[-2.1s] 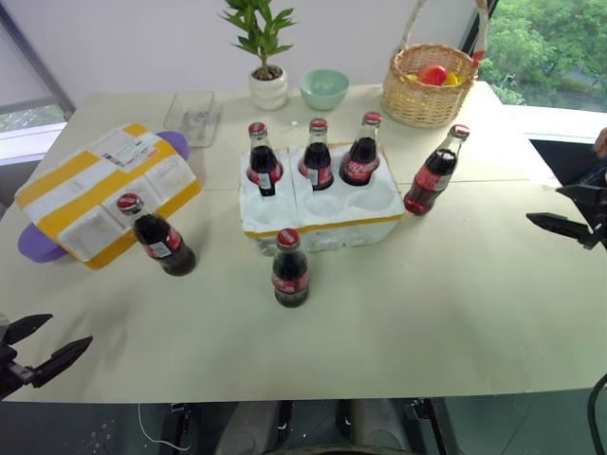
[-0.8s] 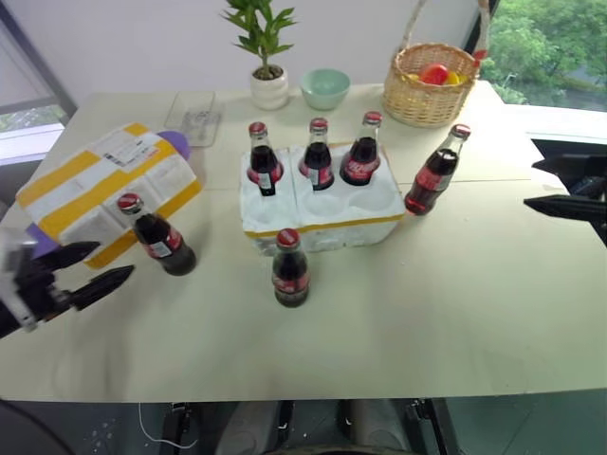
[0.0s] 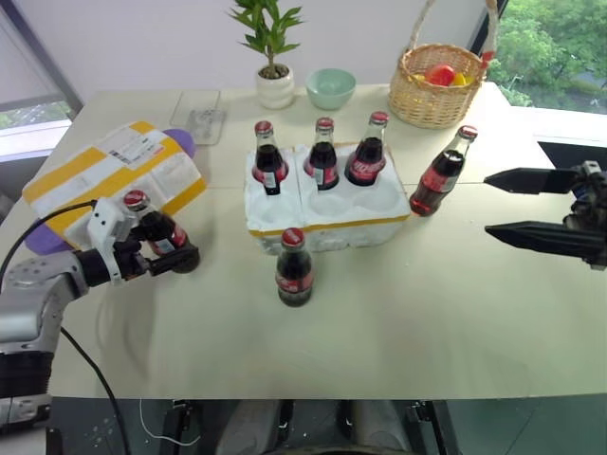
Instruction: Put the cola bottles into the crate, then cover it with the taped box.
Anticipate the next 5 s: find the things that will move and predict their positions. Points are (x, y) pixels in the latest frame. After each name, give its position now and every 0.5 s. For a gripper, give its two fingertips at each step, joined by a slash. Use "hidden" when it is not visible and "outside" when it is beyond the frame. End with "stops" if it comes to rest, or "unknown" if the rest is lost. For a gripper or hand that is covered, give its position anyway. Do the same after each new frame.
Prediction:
glass cola bottle: (161, 239) (178, 222) (231, 166) (261, 162) (269, 180) (271, 194) stops
glass cola bottle: (293, 270) (293, 270) (293, 270) (293, 270) (293, 270) (293, 270) (293, 270) (293, 270) (296, 272) (319, 253) (348, 146)
left gripper: (167, 227)/(198, 248) (184, 214)/(211, 232) (242, 167)/(263, 191) (271, 163)/(289, 192) (272, 175)/(286, 202) (241, 182)/(248, 220) (222, 238)/(223, 287) (226, 231)/(229, 280) (228, 226)/(231, 275) (230, 220)/(233, 267) (240, 208)/(244, 256)
right gripper: (483, 181)/(484, 228) (475, 182)/(474, 227) (468, 194)/(463, 236) (468, 201)/(459, 242) (451, 202)/(443, 242) (402, 217)/(398, 263) (330, 242)/(326, 286) (307, 246)/(303, 291) (291, 251)/(284, 299) (312, 237)/(302, 276) (342, 140)/(324, 167)

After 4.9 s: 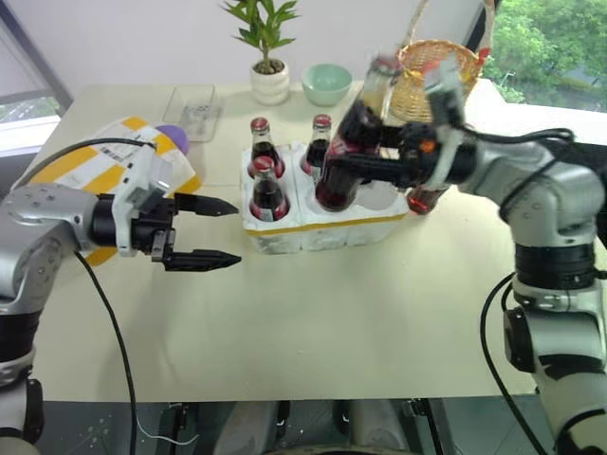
glass cola bottle: (354, 140) (326, 168) (326, 176) (326, 185) stops
glass cola bottle: (437, 174) (437, 174) (437, 174) (437, 174) (437, 174) (437, 174) (449, 116) (391, 156) (393, 157) (377, 182) (377, 184)
left gripper: (239, 210)/(242, 259) (247, 196)/(252, 245) (260, 188)/(266, 239) (274, 181)/(279, 234) (280, 180)/(284, 233) (277, 179)/(281, 232) (275, 182)/(281, 235) (275, 183)/(281, 235) (274, 181)/(281, 233) (274, 181)/(281, 232) (158, 184)/(188, 228)
right gripper: (347, 134)/(328, 162) (320, 165)/(305, 185) (388, 174)/(363, 192) (457, 184)/(420, 199) (464, 178)/(428, 190) (442, 169)/(413, 179) (443, 119)/(408, 127) (387, 158)/(356, 177) (389, 158)/(363, 172) (372, 171)/(351, 199) (440, 147)/(422, 184)

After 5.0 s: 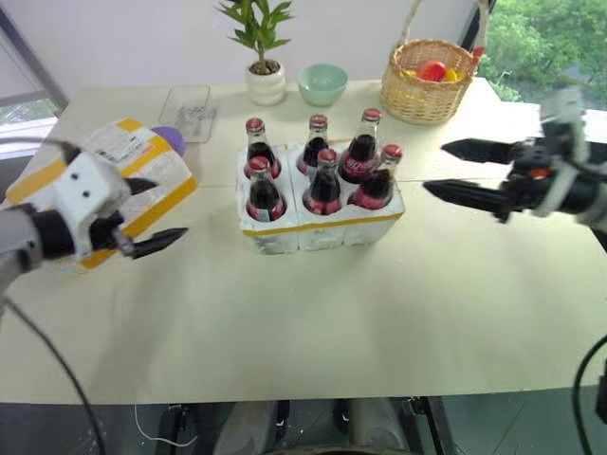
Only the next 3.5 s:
white foam box with yellow tape: (110, 191) (110, 191) (110, 191) (116, 177) (208, 135) (318, 85) (328, 127) (332, 159)
left gripper: (158, 184)/(188, 228) (11, 249)/(36, 267) (46, 223)/(66, 248) (55, 216)/(66, 230) (123, 162)/(131, 179) (201, 102)/(205, 121) (196, 142)/(202, 175) (175, 179)/(184, 230)
right gripper: (440, 147)/(422, 184) (446, 142)/(436, 184) (445, 137)/(436, 184) (447, 147)/(437, 190) (457, 161)/(445, 200) (469, 170)/(453, 207) (473, 171)/(456, 206) (478, 173)/(459, 207)

